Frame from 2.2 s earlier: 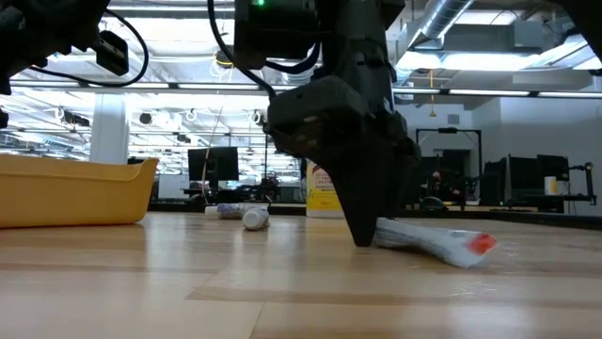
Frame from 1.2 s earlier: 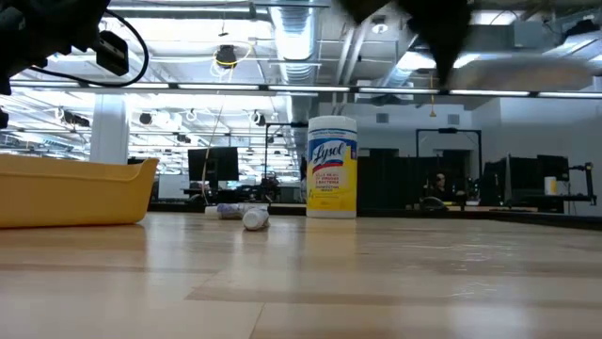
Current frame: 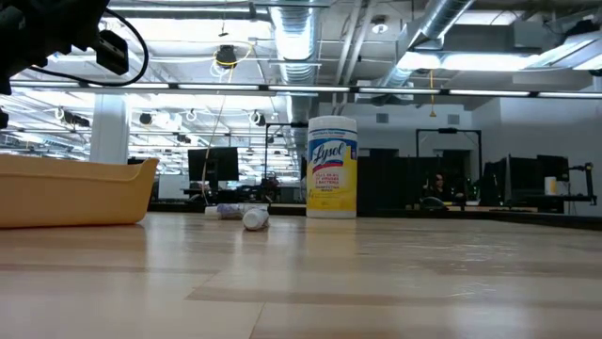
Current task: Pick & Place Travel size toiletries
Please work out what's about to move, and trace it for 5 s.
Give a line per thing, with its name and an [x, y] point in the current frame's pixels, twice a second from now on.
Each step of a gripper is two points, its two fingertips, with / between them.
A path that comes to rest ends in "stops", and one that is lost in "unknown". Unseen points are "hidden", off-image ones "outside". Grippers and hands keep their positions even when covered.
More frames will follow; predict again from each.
robot's left gripper: outside outside outside outside outside outside outside outside [122, 5]/[122, 5] [161, 8]/[161, 8] outside
robot's right gripper: outside outside [343, 50]/[360, 70] [256, 130]/[270, 139] [250, 185]/[266, 190] [237, 153]/[248, 158] [245, 163]/[253, 163] [241, 137]/[253, 146] outside outside outside

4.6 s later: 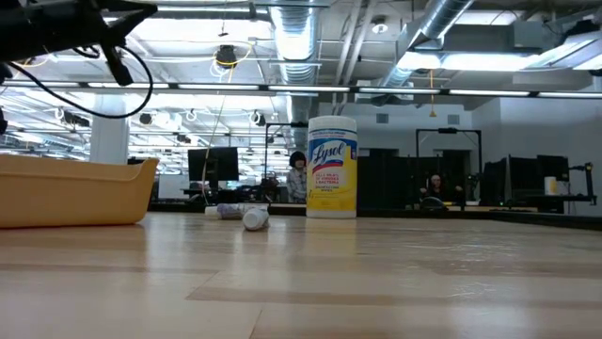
white and purple tube: [235, 211] [235, 211] [235, 211] [235, 211] [235, 211] [242, 182] [244, 68] [241, 4] [241, 3] hidden hidden
robot's left gripper: [159, 8]/[159, 7] outside [220, 140]/[222, 136] [217, 194]/[220, 196] [214, 218]/[216, 220] [218, 213]/[219, 213] [241, 72]/[241, 68] [228, 23]/[228, 18] [229, 23]/[228, 18] [229, 21]/[229, 17] outside

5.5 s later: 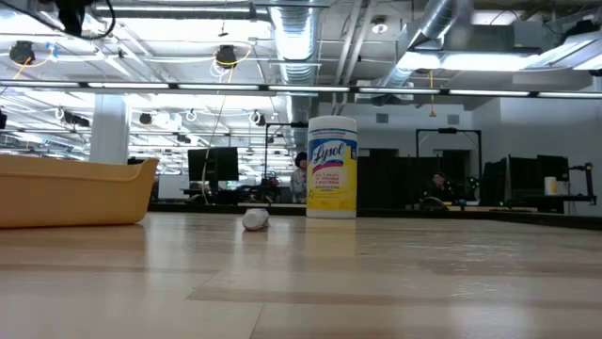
white tube with white cap: [256, 218] [256, 218] [256, 218] [256, 218] [256, 218] [256, 218] [256, 218] [277, 186] [297, 154] [318, 122] hidden
robot's left gripper: outside [146, 36]/[146, 36] [158, 65]/[158, 65] [158, 75]/[158, 75] [157, 86]/[157, 86] stops
robot's right gripper: outside outside outside outside outside [369, 64]/[393, 87] [246, 143]/[279, 157] [236, 218]/[271, 220] [249, 228]/[259, 229] [305, 138]/[308, 139] [566, 80]/[570, 80]

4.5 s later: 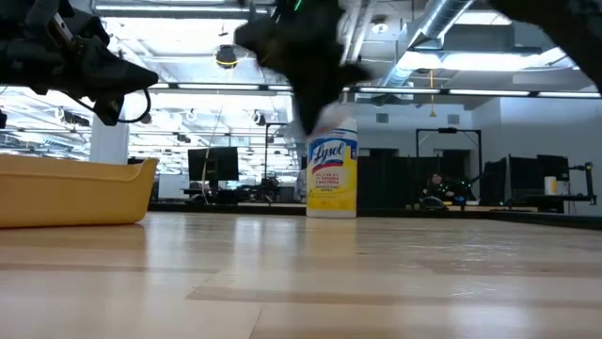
robot's right gripper: [305, 138]/[308, 139] [566, 80]/[570, 80] outside outside outside outside outside [484, 25]/[484, 25] [474, 77]/[474, 77] [470, 81]/[470, 81] [470, 81]/[470, 81]

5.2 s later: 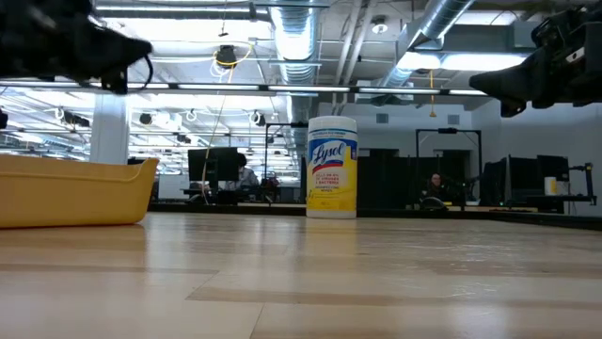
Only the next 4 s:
robot's left gripper: [155, 55]/[155, 55] [148, 74]/[148, 74] [150, 86]/[150, 86] [152, 99]/[152, 99] [152, 90]/[152, 90] stops

